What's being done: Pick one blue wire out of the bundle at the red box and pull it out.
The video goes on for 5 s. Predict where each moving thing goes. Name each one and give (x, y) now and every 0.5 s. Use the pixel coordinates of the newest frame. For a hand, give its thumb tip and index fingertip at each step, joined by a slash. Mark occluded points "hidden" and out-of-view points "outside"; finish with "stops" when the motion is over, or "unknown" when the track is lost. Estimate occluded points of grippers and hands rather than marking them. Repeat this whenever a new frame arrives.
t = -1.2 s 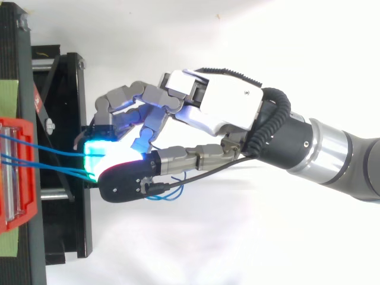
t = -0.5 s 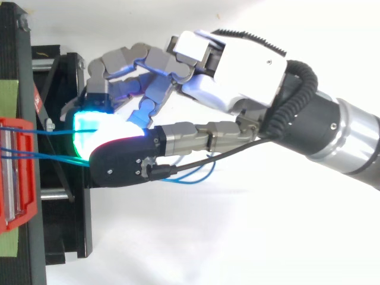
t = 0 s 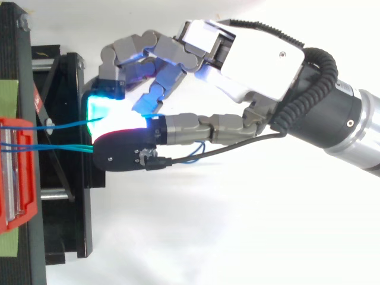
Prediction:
blue wire: (107, 120) (112, 106) (113, 104) (112, 106) (111, 106) (112, 107) (112, 107) (112, 112) (112, 118) (112, 122) (112, 124)
bundle of blue wires: (98, 150) (76, 151) stops
robot hand: (95, 142)/(97, 137) (96, 138)/(98, 122) (96, 139)/(98, 121) (95, 128)/(95, 116) (93, 127)/(96, 116) (92, 119)/(96, 115) (92, 119)/(96, 115) (95, 124)/(97, 122) (98, 130)/(97, 131) (100, 134)/(98, 136) (101, 137)/(98, 139)

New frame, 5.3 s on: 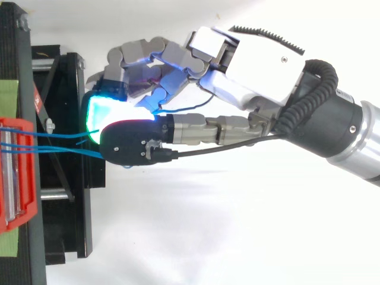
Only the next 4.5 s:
robot hand: (102, 138)/(98, 141) (104, 140)/(100, 141) (110, 141)/(108, 142) (111, 142)/(109, 142) stops

